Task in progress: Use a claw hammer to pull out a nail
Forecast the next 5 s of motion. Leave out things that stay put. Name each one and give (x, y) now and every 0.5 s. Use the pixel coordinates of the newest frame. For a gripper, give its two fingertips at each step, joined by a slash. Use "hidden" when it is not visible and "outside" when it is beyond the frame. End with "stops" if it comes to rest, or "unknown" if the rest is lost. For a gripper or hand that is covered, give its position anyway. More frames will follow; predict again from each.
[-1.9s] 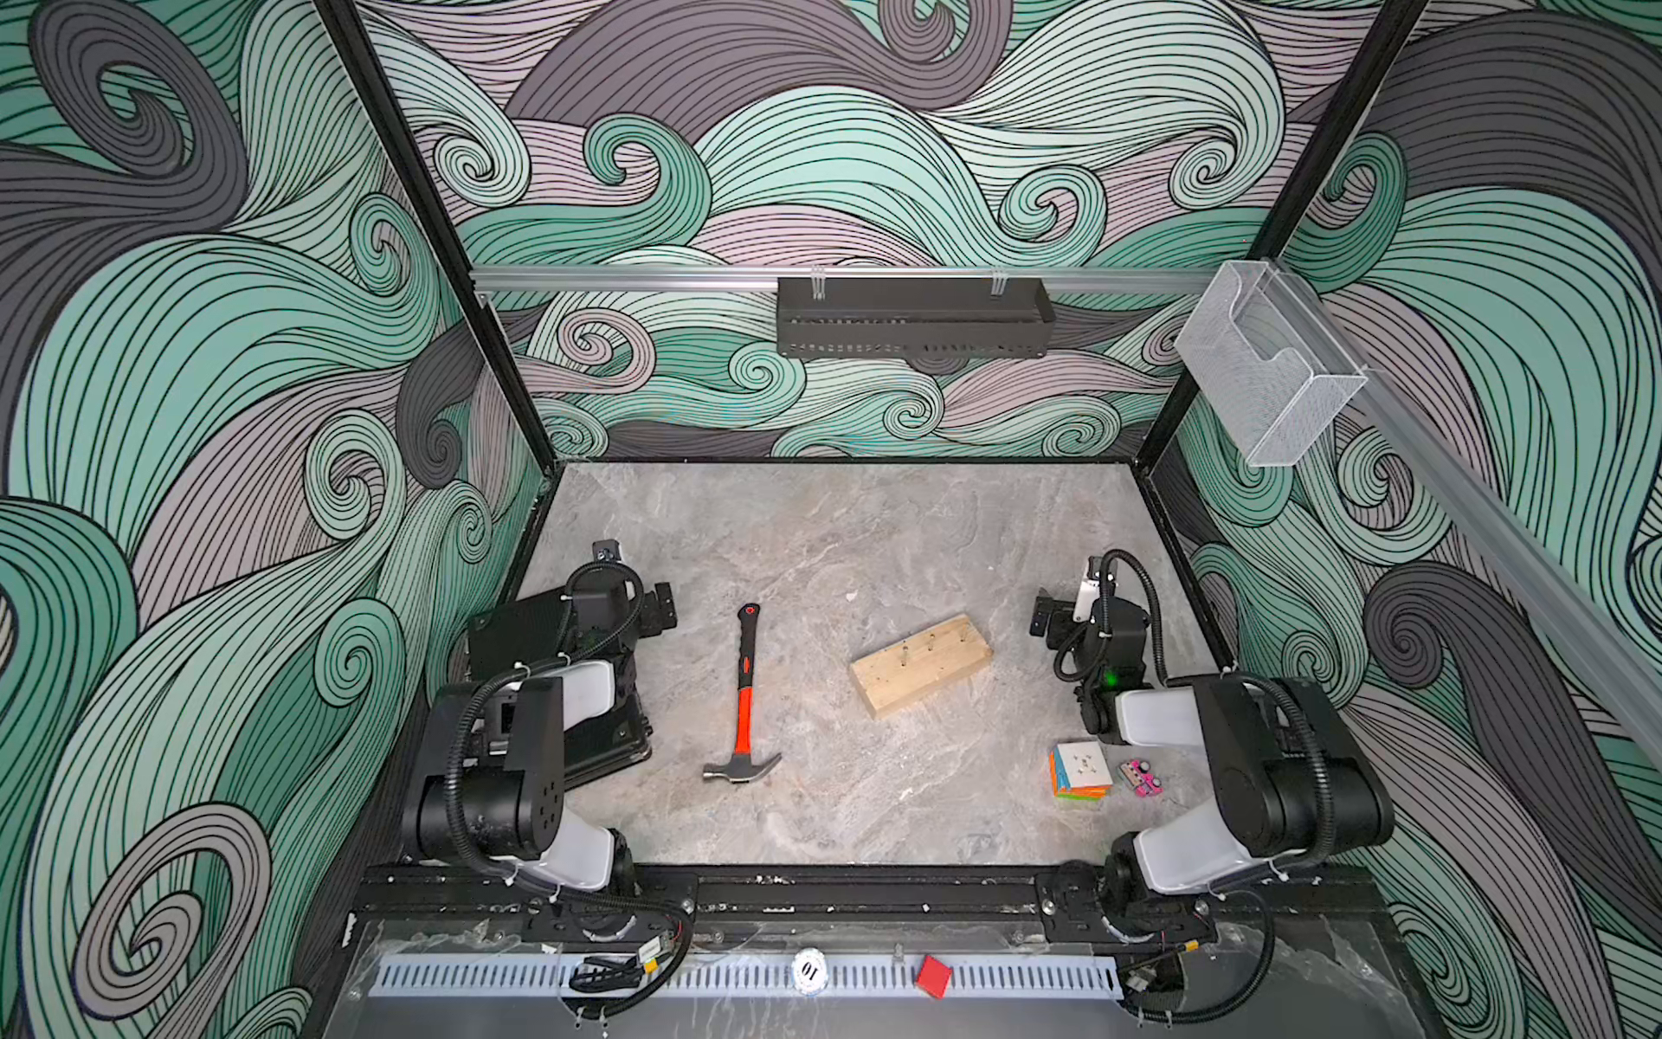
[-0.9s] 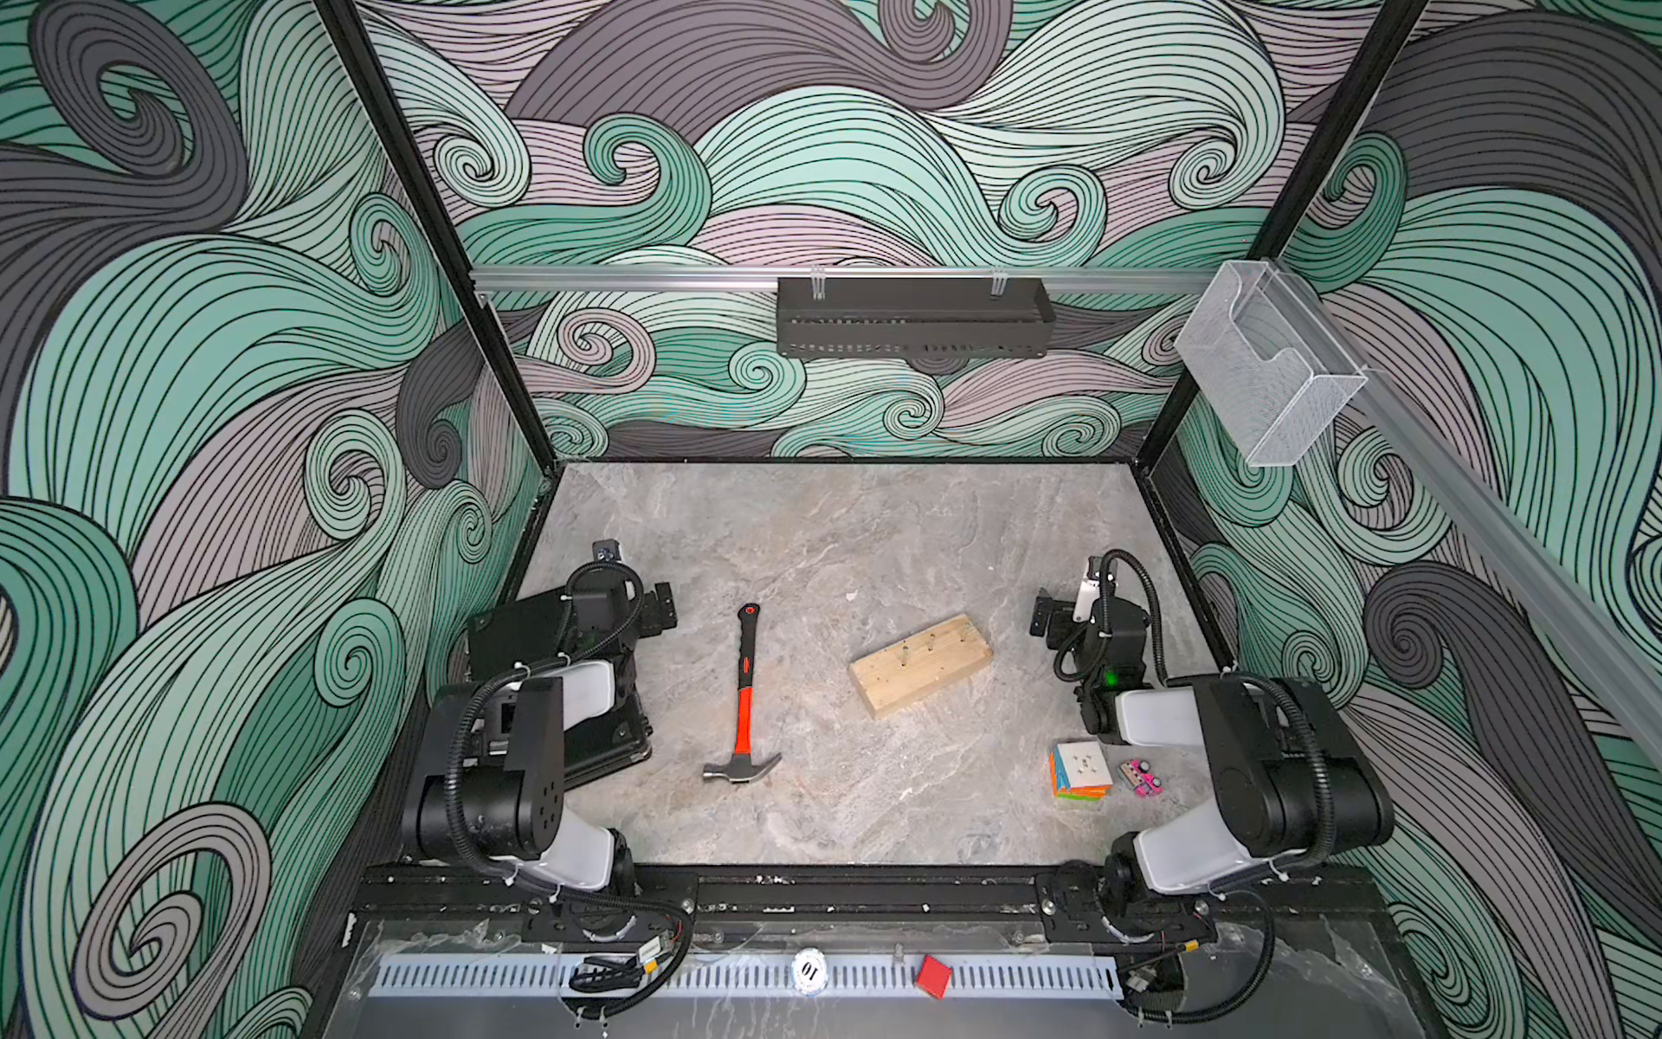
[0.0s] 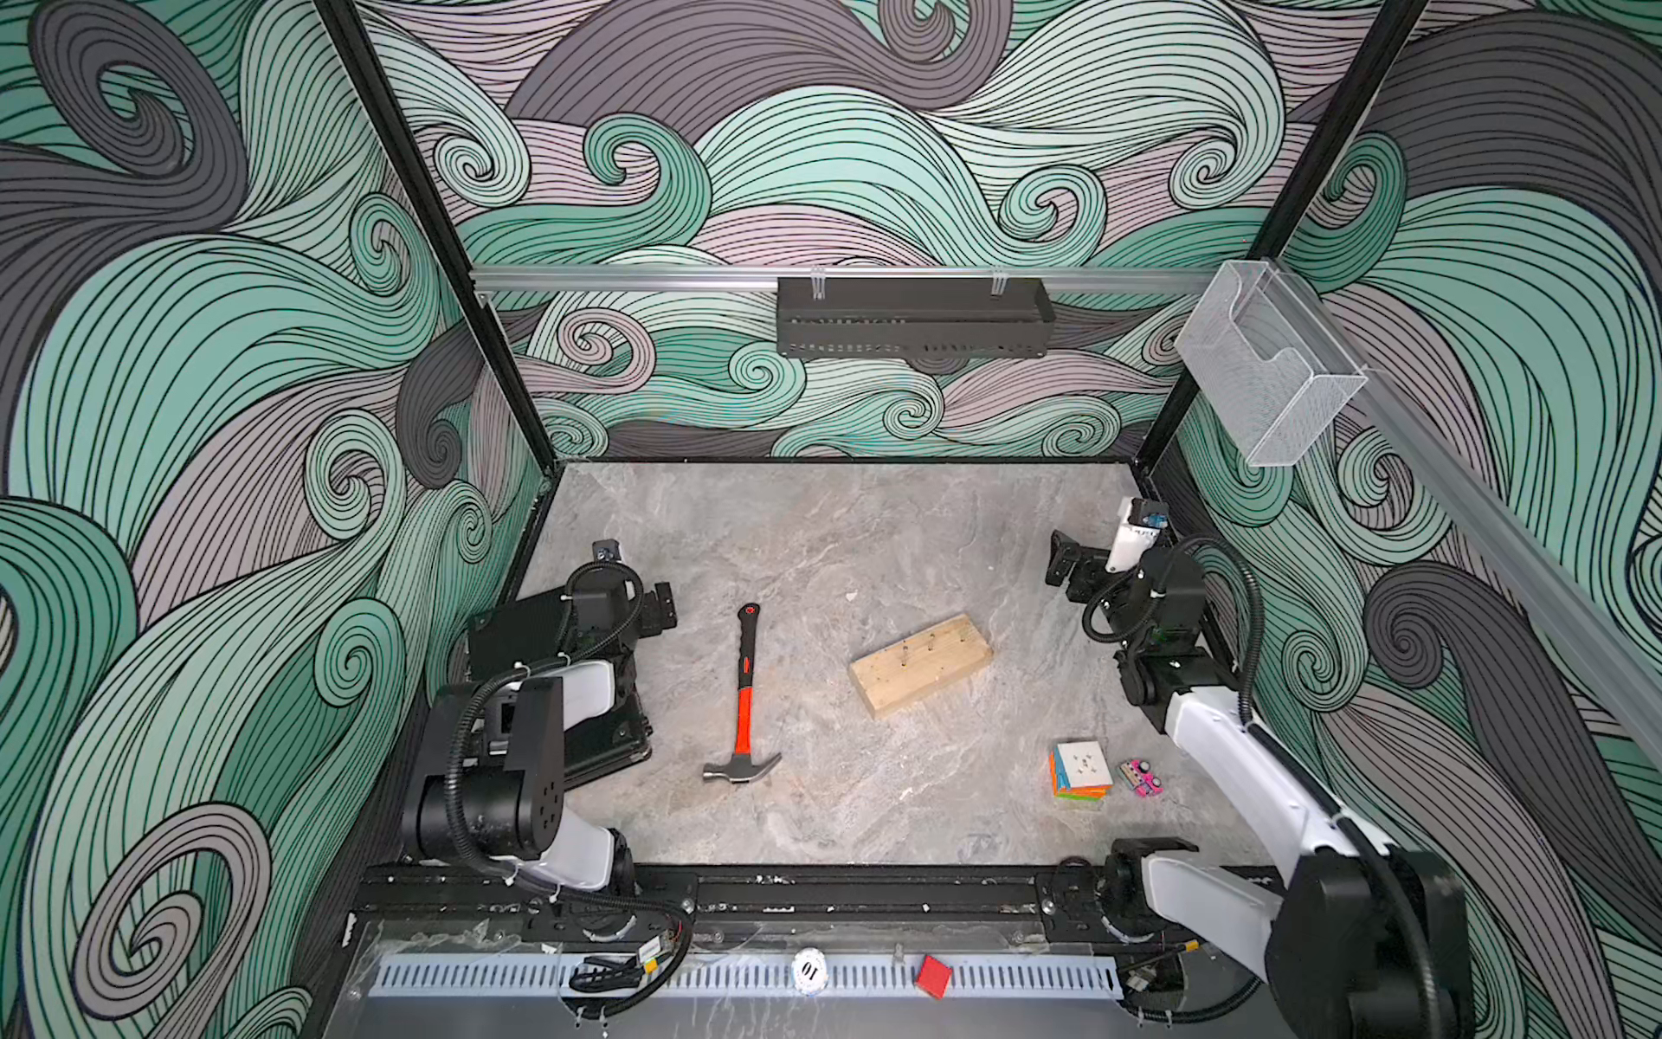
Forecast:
claw hammer with orange and black handle: (745, 701) (745, 701) (745, 701) (745, 701) (745, 701) (745, 701) (754, 701) (766, 699) (775, 686) (789, 677) (805, 670)
robot's left gripper: (603, 597)/(664, 588) (604, 597)/(664, 588) (633, 544)/(688, 521) (786, 645)/(838, 615) (761, 635)/(816, 619) (734, 661)/(776, 654) (752, 662)/(771, 659) (760, 658)/(770, 657) (768, 635)/(778, 634) (791, 629)/(801, 630) (807, 618)/(817, 619)
robot's right gripper: (1053, 535)/(1119, 544) (982, 569)/(1022, 593) (972, 572)/(1006, 600) (998, 553)/(1050, 578) (1001, 560)/(1056, 585) (985, 585)/(1039, 607) (965, 596)/(1012, 620) (956, 598)/(998, 626) (945, 553)/(983, 573) (864, 553)/(897, 566) (814, 571)/(837, 581)

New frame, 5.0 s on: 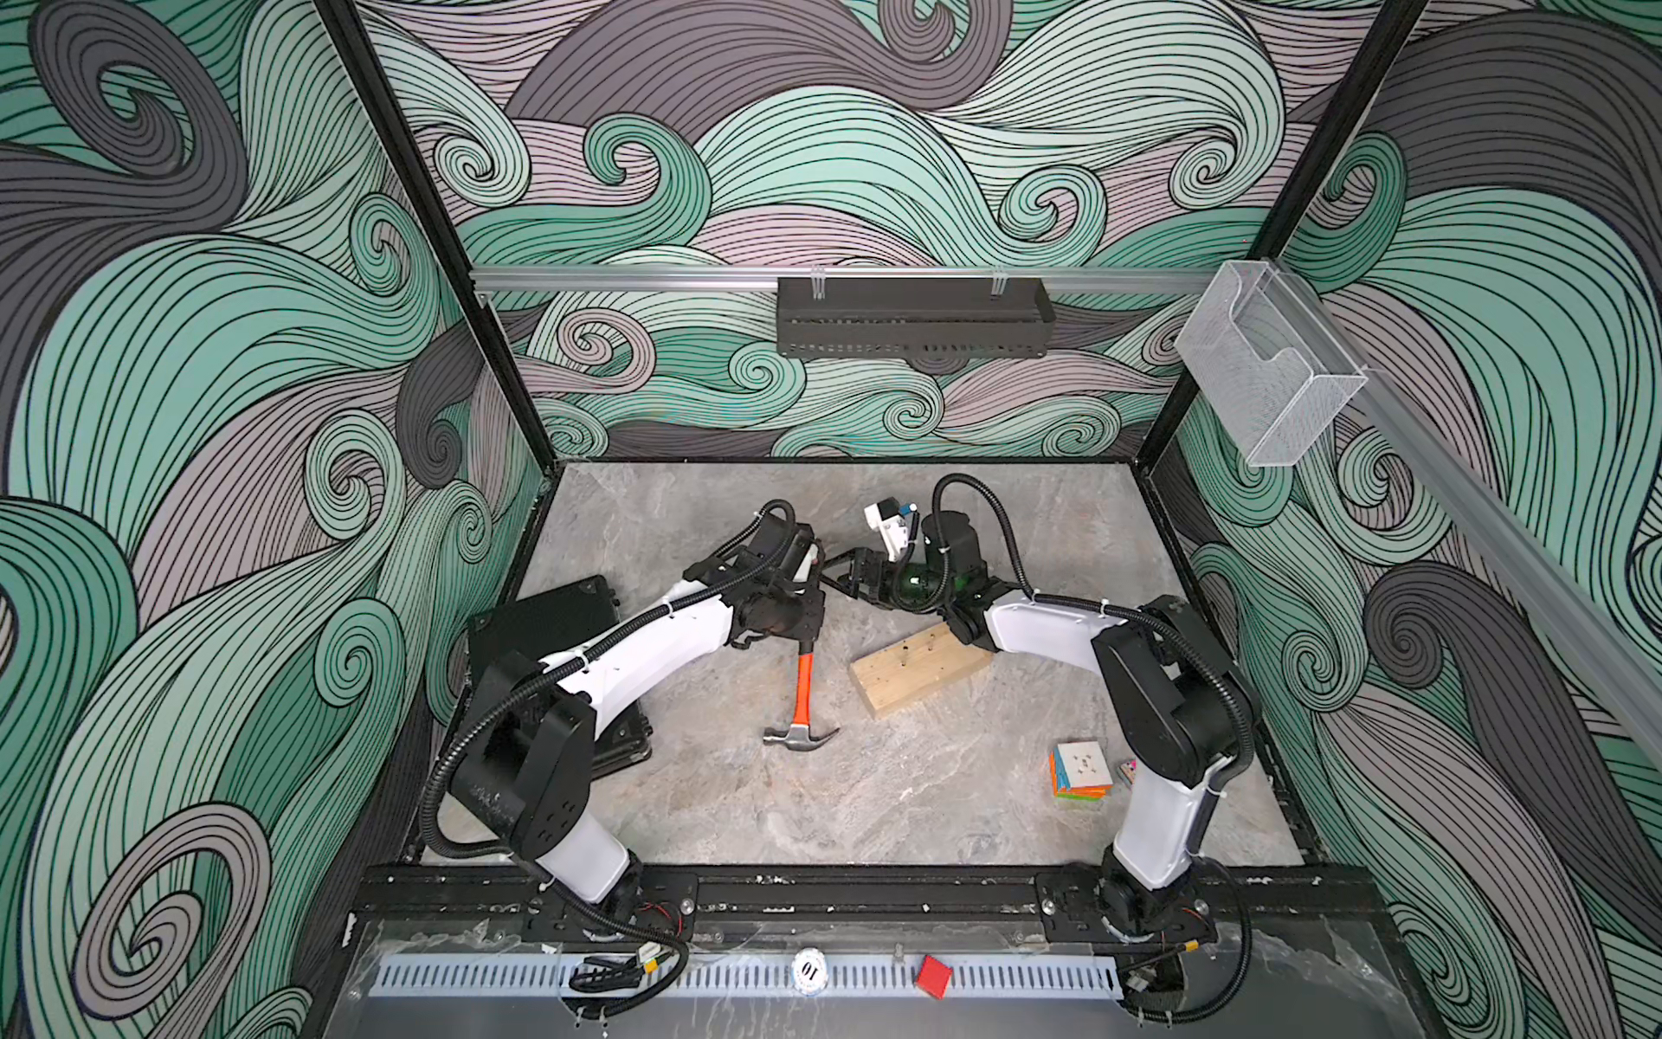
claw hammer with orange and black handle: (805, 670) (808, 673) (808, 665) (806, 623) (827, 587) (859, 563) (881, 549) (890, 551) (894, 558) (896, 558) (912, 559)
robot's left gripper: (807, 618)/(817, 619) (811, 623)/(820, 624) (811, 622)/(820, 623) (786, 575)/(821, 581) (778, 577)/(836, 592) (841, 567)/(883, 584) (886, 576)/(889, 577) (887, 582)/(893, 586) (892, 587)/(899, 592) (895, 585)/(902, 590) (887, 570)/(912, 584)
robot's right gripper: (814, 571)/(837, 581) (803, 578)/(817, 583) (804, 580)/(809, 582) (807, 530)/(814, 531) (853, 461)/(859, 463) (881, 459)/(888, 460) (900, 456)/(906, 458) (904, 453)/(921, 462) (892, 470)/(911, 481) (908, 473)/(923, 480) (919, 479)/(927, 482)

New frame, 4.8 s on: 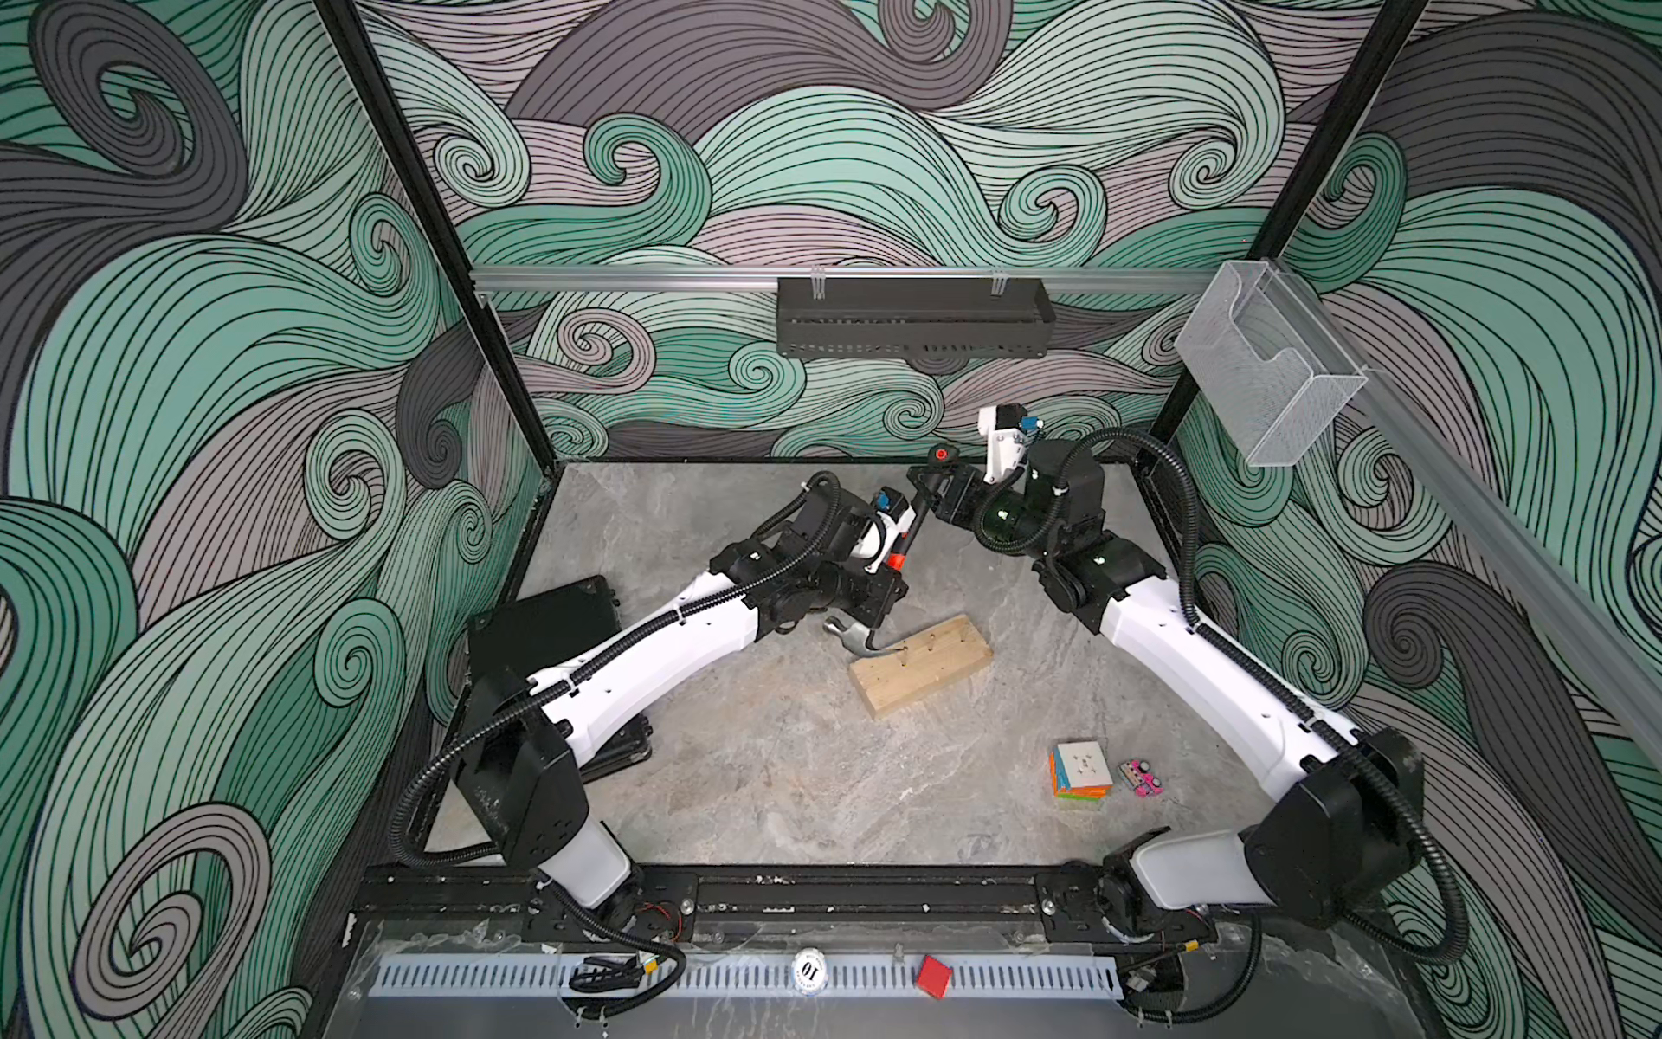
claw hammer with orange and black handle: (896, 558) (935, 561) (1024, 570) (1032, 619) (1021, 622) (1010, 618) (997, 611) (961, 594) (958, 597) (978, 591) (993, 588)
robot's left gripper: (897, 585)/(904, 589) (854, 540)/(892, 557) (816, 597)/(861, 606) (831, 619)/(878, 626) (825, 633)/(871, 641) (821, 637)/(868, 649) (818, 650)/(864, 664) (812, 670)/(860, 680) (808, 668)/(857, 678) (794, 624)/(848, 631) (776, 626)/(830, 625)
robot's right gripper: (912, 472)/(920, 476) (945, 480)/(955, 482) (1047, 486)/(1061, 489) (1052, 546)/(1066, 549) (1040, 548)/(1053, 552) (1027, 549)/(1039, 552) (1010, 544)/(1023, 547) (968, 525)/(979, 528) (969, 528)/(980, 531) (989, 522)/(1001, 525) (1003, 517)/(1015, 520)

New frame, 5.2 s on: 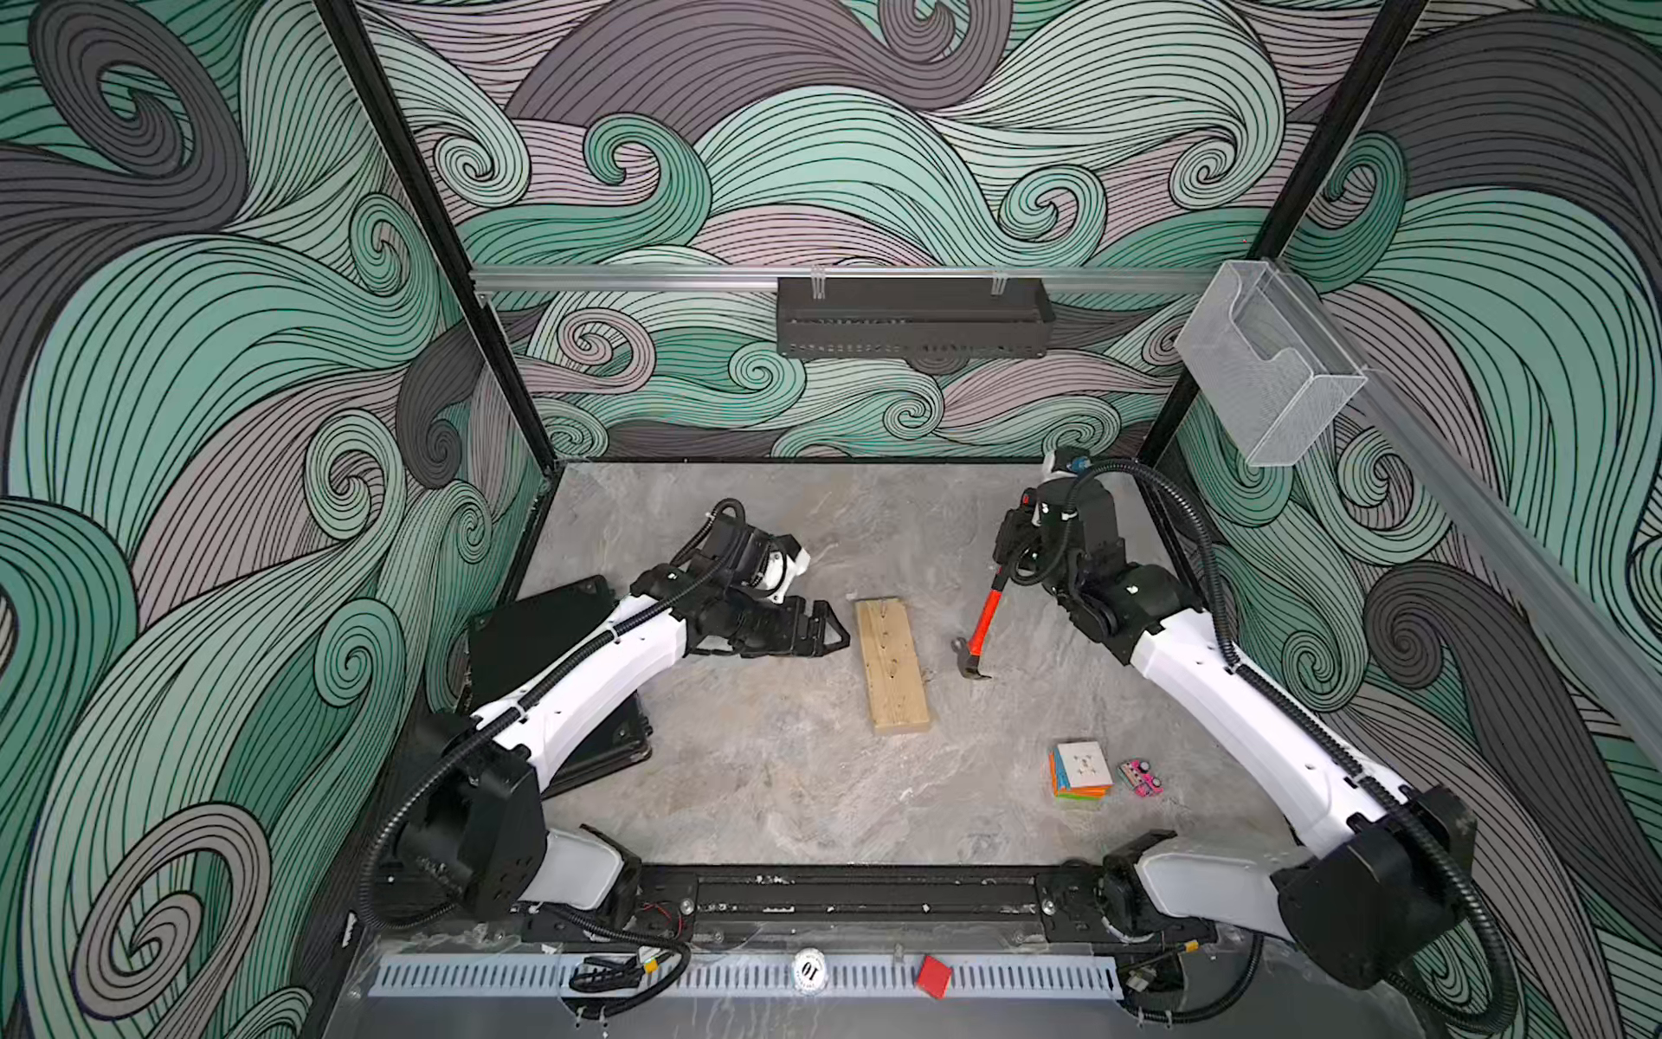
claw hammer with orange and black handle: (997, 587) (1002, 586) (1002, 580) (997, 573) (992, 565) (992, 558) (990, 558) (983, 550) (972, 531) (961, 516) (953, 511)
robot's left gripper: (796, 643)/(846, 641) (813, 654)/(859, 653) (828, 666)/(870, 663) (842, 673)/(882, 667) (852, 687)/(891, 679) stops
robot's right gripper: (1009, 516)/(1022, 519) (1022, 517)/(1035, 520) (1018, 507)/(1031, 510) (1009, 497)/(1021, 500) (1008, 490)/(1020, 493) (1008, 484)/(1021, 487) (1008, 484)/(1021, 487) (1007, 474)/(1019, 477) (987, 456)/(1000, 459) (981, 446)/(993, 449) (975, 441)/(986, 444)

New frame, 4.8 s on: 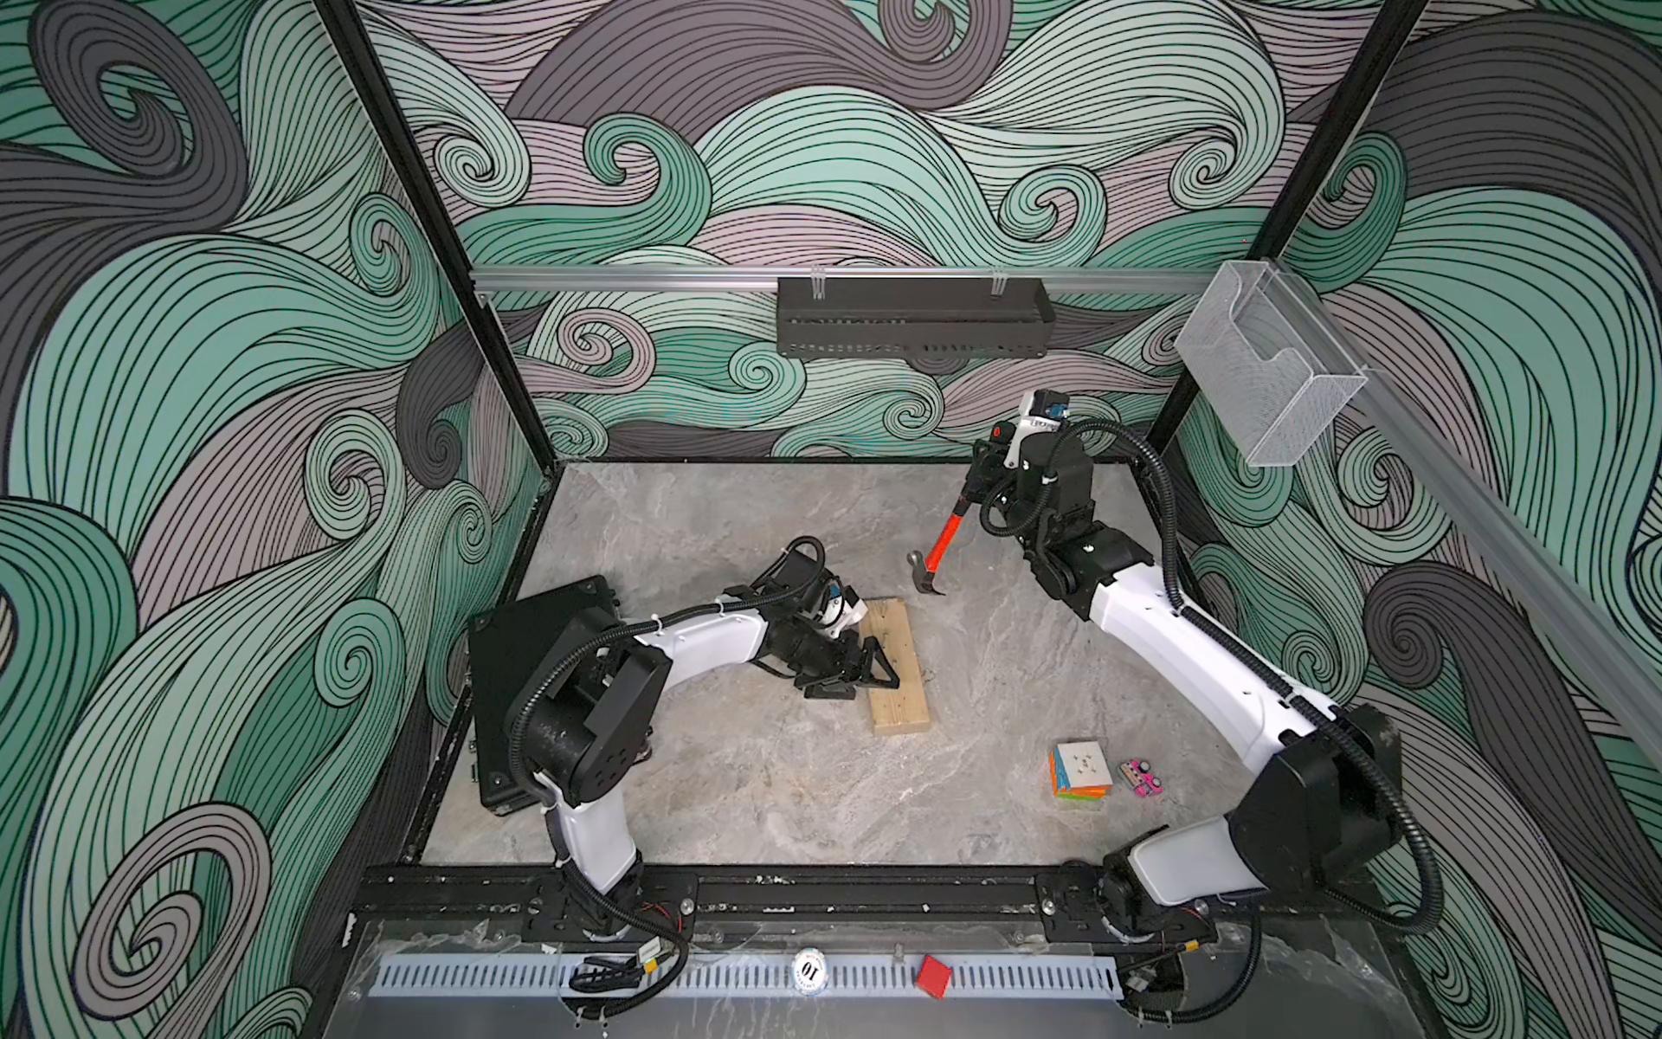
claw hammer with orange and black handle: (956, 514) (948, 504) (943, 507) (922, 517) (913, 519) (914, 517) (914, 517) (914, 517) (902, 522) (889, 533) (886, 542)
robot's right gripper: (977, 444)/(989, 447) (973, 434)/(984, 437) (963, 439)/(974, 442) (940, 450)/(952, 453) (927, 451)/(938, 453) (931, 447)/(942, 449) (932, 447)/(943, 449) (932, 447)/(944, 450) (920, 451)/(931, 453) (907, 464)/(919, 466) (901, 471)/(913, 472)

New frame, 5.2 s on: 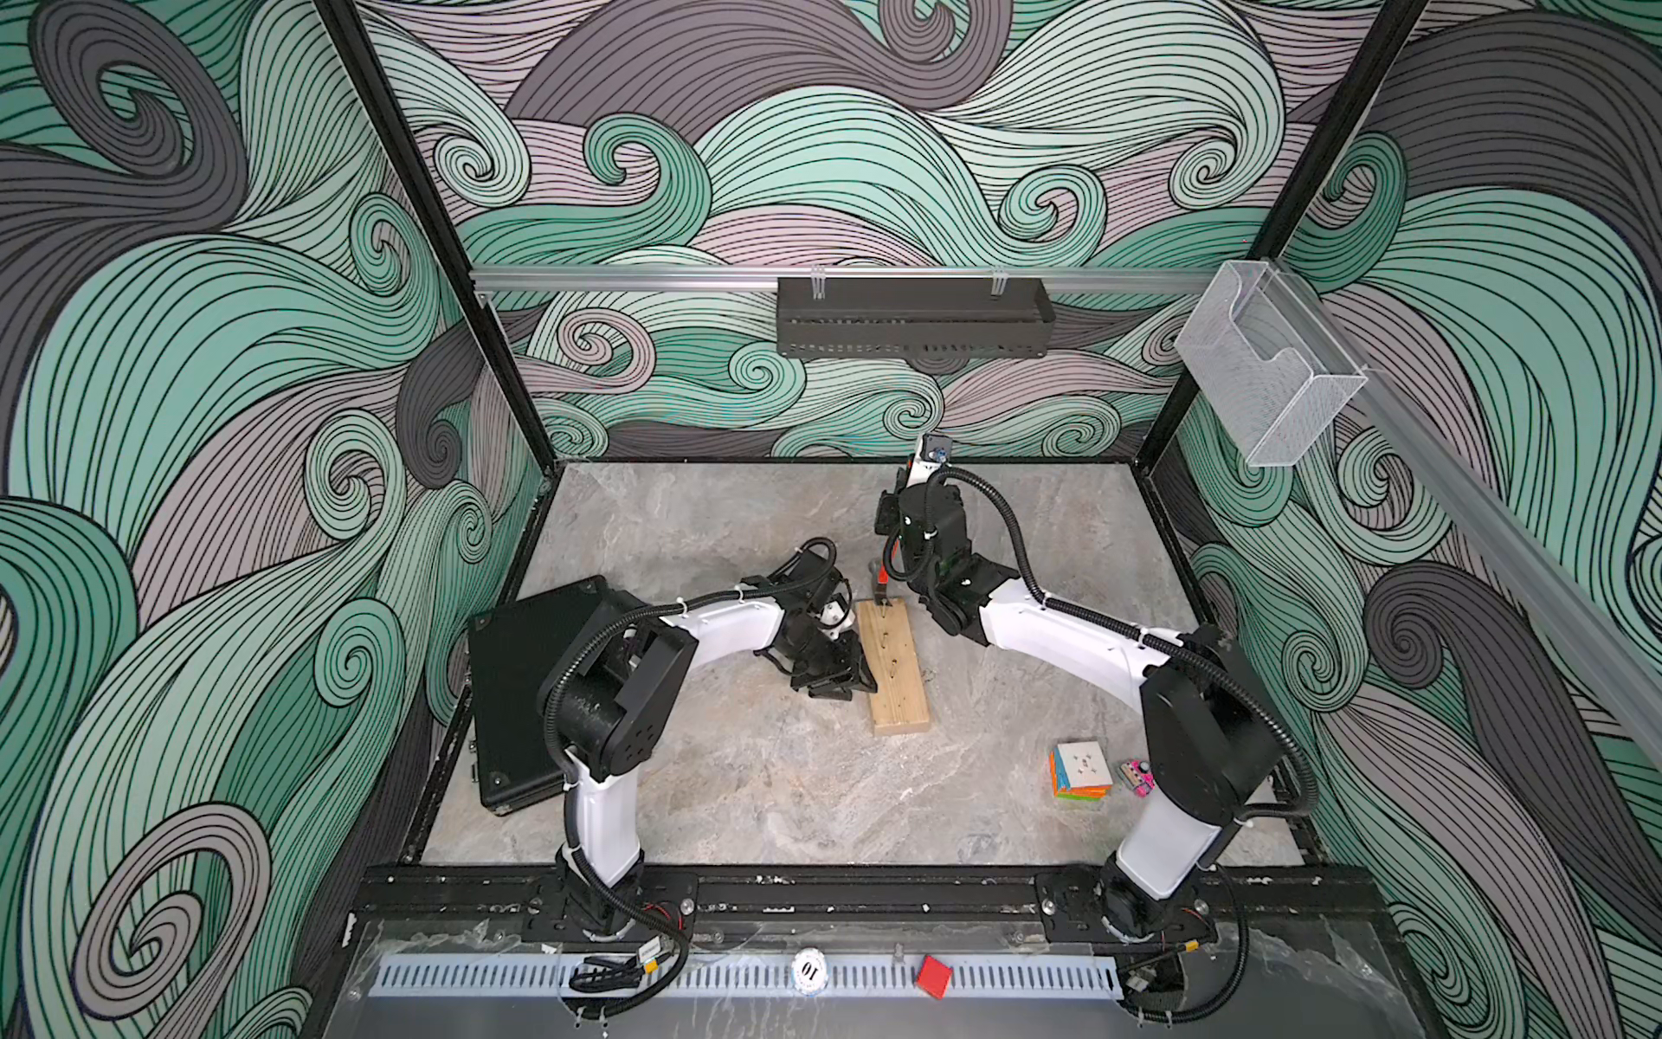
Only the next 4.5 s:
claw hammer with orange and black handle: (886, 545) (894, 543) (903, 541) stops
robot's right gripper: (901, 472)/(913, 473) (905, 475)/(917, 476) (911, 477)/(924, 478) (918, 477)/(930, 479) (920, 482)/(932, 484) (927, 489)/(940, 492) (926, 503)/(938, 506) stops

